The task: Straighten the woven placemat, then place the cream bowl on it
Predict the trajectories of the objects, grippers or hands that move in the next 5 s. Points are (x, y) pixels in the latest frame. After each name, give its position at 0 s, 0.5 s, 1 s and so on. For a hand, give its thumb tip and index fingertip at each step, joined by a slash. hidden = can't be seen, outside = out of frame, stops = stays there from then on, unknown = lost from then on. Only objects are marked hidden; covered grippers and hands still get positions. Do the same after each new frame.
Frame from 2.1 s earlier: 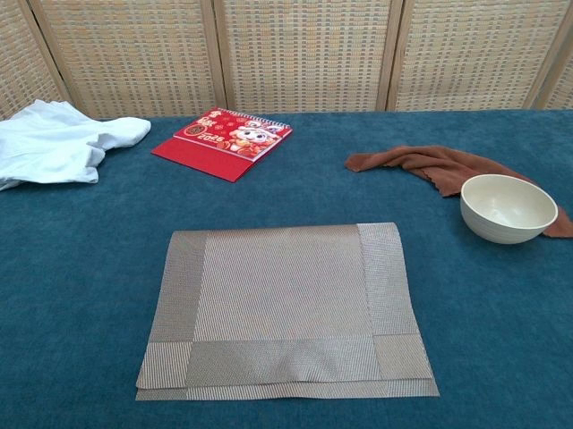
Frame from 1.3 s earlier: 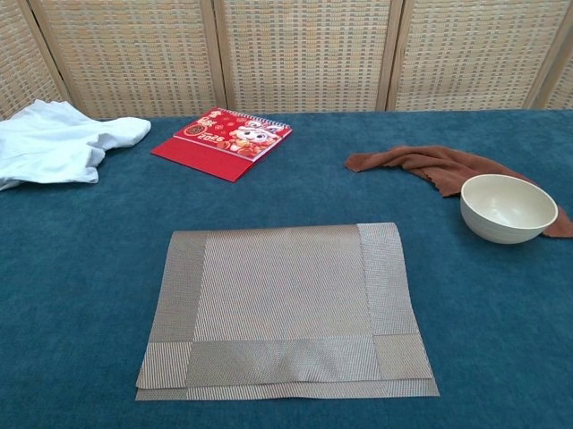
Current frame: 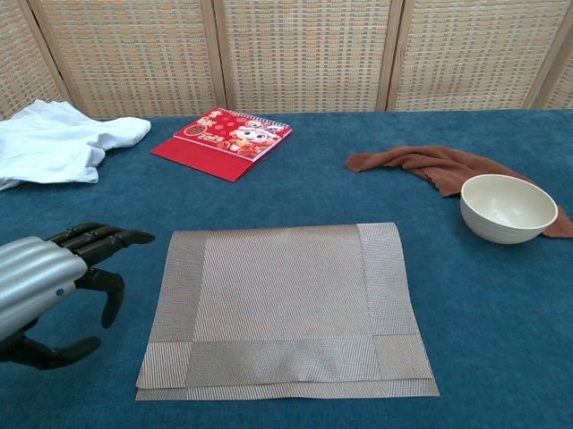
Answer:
woven placemat: (286, 313) (286, 313) (286, 312) (286, 312) (286, 311) (286, 311) (285, 310) (283, 304) (284, 294) (285, 282) (285, 268)
left robot hand: (98, 341)/(106, 325) (120, 373)/(144, 347) (133, 382)/(153, 361) (143, 380)/(156, 367) (146, 371)/(152, 366) (147, 353)/(152, 352) (146, 304)/(150, 302) (168, 188)/(173, 184) (187, 145)/(191, 141) (193, 123)/(198, 119) (190, 116)/(195, 111)

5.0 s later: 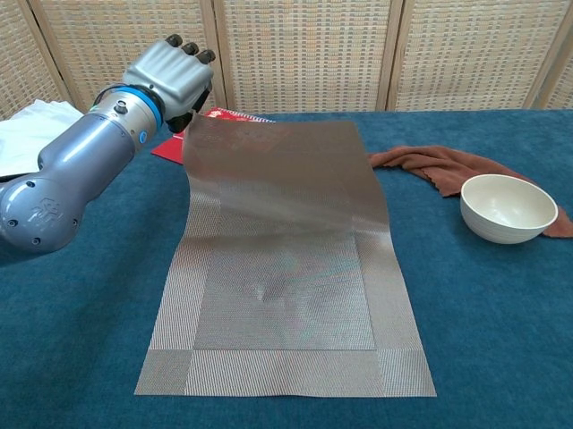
left robot hand: (190, 116)/(195, 111) (183, 119)/(206, 87) (153, 128)/(180, 58) (80, 139)/(106, 51) outside outside outside outside outside outside outside
right robot hand: outside outside outside outside outside outside outside (560, 424)/(488, 338) (522, 420)/(459, 338) (484, 419)/(431, 340) (460, 409)/(408, 334)

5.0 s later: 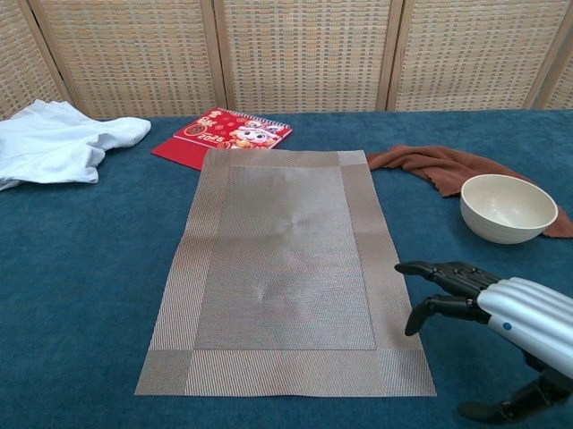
woven placemat: (286, 279) (286, 279) (286, 279) (286, 279) (286, 279) (285, 278) (289, 282) (303, 287) (320, 288) (337, 278) (354, 262)
right robot hand: (460, 409)/(408, 334) (441, 399)/(397, 325) (438, 390)/(395, 316) (445, 396)/(397, 314) (425, 403)/(381, 316) (414, 384)/(375, 316) (415, 365)/(394, 331) (437, 353)/(428, 333) (466, 333)/(460, 313) (492, 289)/(486, 268) (514, 235)/(505, 215)

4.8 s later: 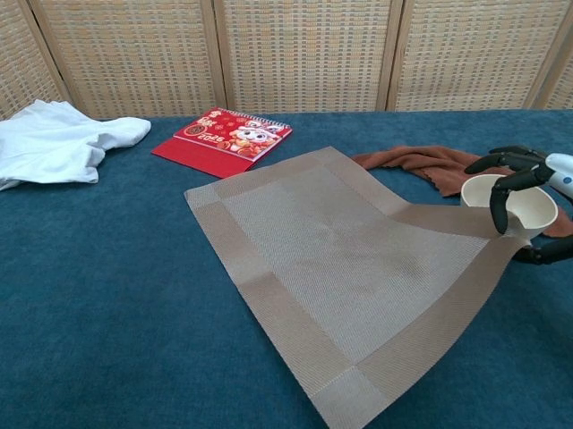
woven placemat: (347, 268) (363, 253) (376, 238) (393, 226) (406, 226) (411, 231) (408, 235) stops
left robot hand: outside outside outside outside outside outside outside outside (58, 203)/(103, 122) (100, 209)/(142, 142) (155, 227)/(191, 173)
right robot hand: (510, 253)/(502, 232) (521, 207)/(508, 188) (527, 167)/(509, 149) (536, 138)/(516, 122) (544, 132)/(515, 102) (566, 121)/(548, 53) outside outside outside outside outside

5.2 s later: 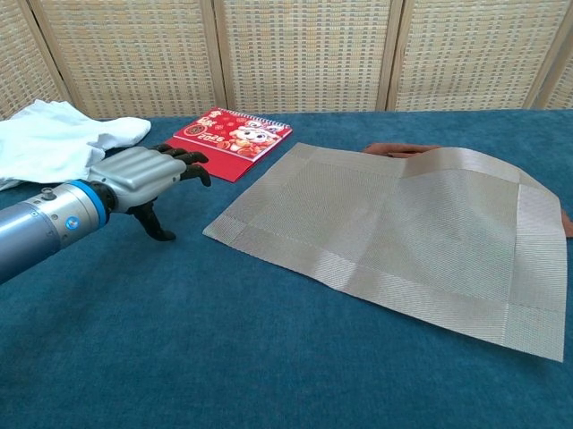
woven placemat: (406, 237) (406, 237) (406, 237) (405, 237) (393, 242) (367, 259) (340, 278) (319, 289) (308, 298) (306, 305) (310, 308)
cream bowl: hidden hidden hidden hidden (507, 208) (504, 207) (500, 207) (495, 207) (504, 208) (511, 210) (511, 210)
left robot hand: (175, 236)/(209, 185) (202, 236)/(235, 191) (217, 232)/(241, 204) (219, 223)/(229, 216) (207, 224)/(211, 223) (174, 236)/(179, 235) (140, 257)/(144, 256) (113, 282)/(116, 281) (105, 314)/(110, 313) (104, 336)/(110, 333) (106, 348)/(113, 345)

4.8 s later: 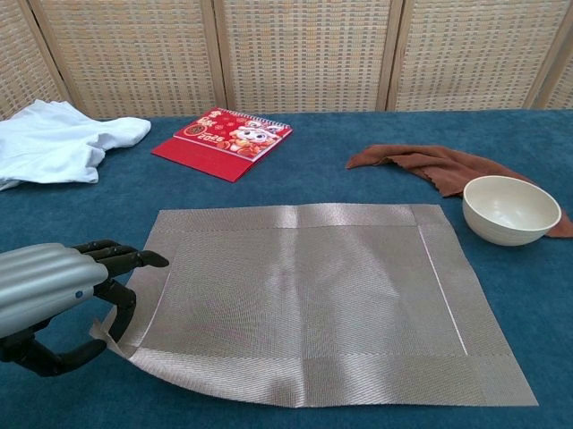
cream bowl: (511, 210) (511, 210) (511, 210) (511, 210) (511, 210) (511, 210) (511, 210) (507, 203) (498, 198) (442, 203) (367, 220)
left robot hand: (105, 344)/(112, 341) (105, 353)/(118, 344) (85, 360)/(165, 262) outside outside outside outside outside outside outside outside
right robot hand: outside outside outside outside outside (552, 229)/(525, 167) (526, 244)/(509, 199) (517, 236)/(513, 211) (505, 232)/(507, 215) (453, 240)/(453, 224) (381, 259)/(379, 243)

